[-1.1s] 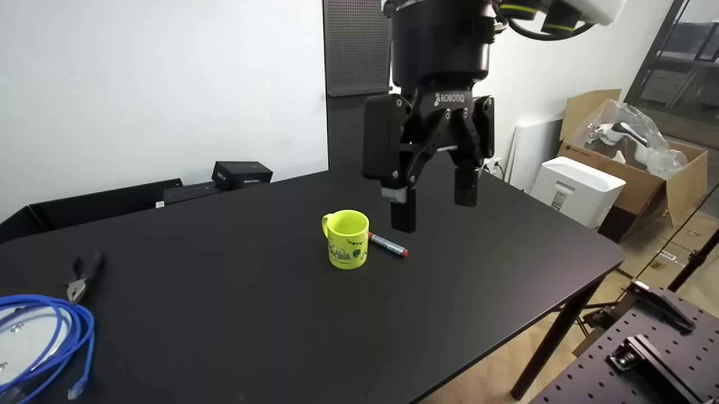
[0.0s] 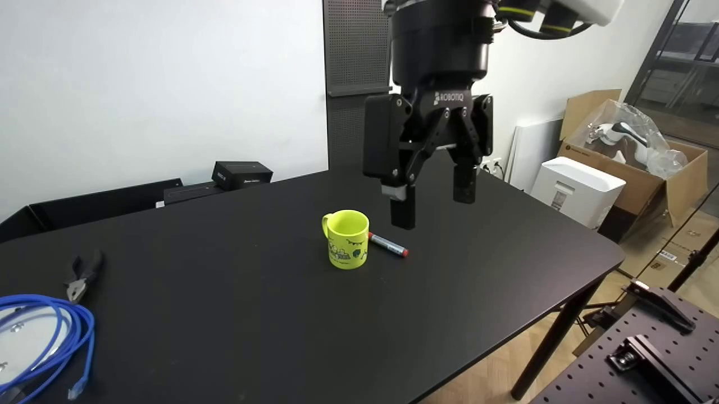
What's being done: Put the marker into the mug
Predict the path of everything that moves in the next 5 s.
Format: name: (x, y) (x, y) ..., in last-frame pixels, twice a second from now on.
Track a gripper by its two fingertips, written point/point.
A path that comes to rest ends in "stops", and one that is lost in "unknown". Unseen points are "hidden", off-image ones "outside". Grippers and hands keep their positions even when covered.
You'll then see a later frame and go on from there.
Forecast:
gripper: (460, 201)/(404, 224) (456, 144)/(414, 167) (438, 145)/(407, 162) (432, 154)/(411, 169) (436, 135)/(418, 161) (426, 160)/(408, 182) (427, 170)/(409, 191) (431, 174)/(412, 193) (430, 195)/(411, 213) (410, 209)/(393, 228) (398, 220)/(382, 239)

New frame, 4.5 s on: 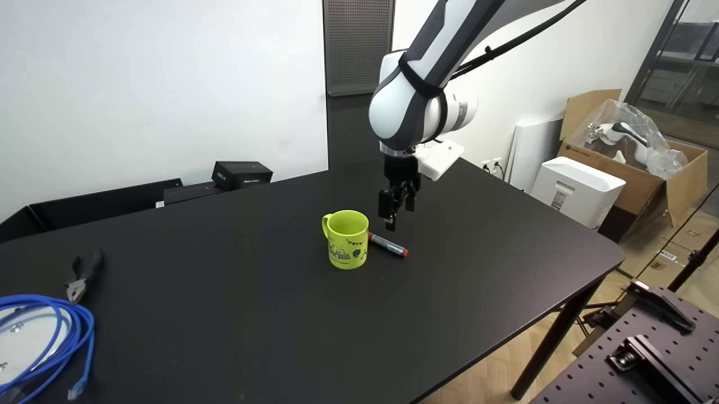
grey marker with red cap: (384, 242) (384, 242) (384, 242) (384, 242) (384, 242) (384, 241) (384, 227) (391, 202) (395, 193) (391, 198) (383, 202)
gripper: (409, 210)/(392, 229) (398, 220)/(382, 239) (401, 221)/(384, 240) (407, 231)/(391, 251) (402, 238)/(391, 254) (395, 245)/(391, 251) (394, 235)/(390, 240) (403, 202)/(399, 206) (410, 196)/(405, 201) (405, 200)/(400, 204) (396, 204)/(391, 207)

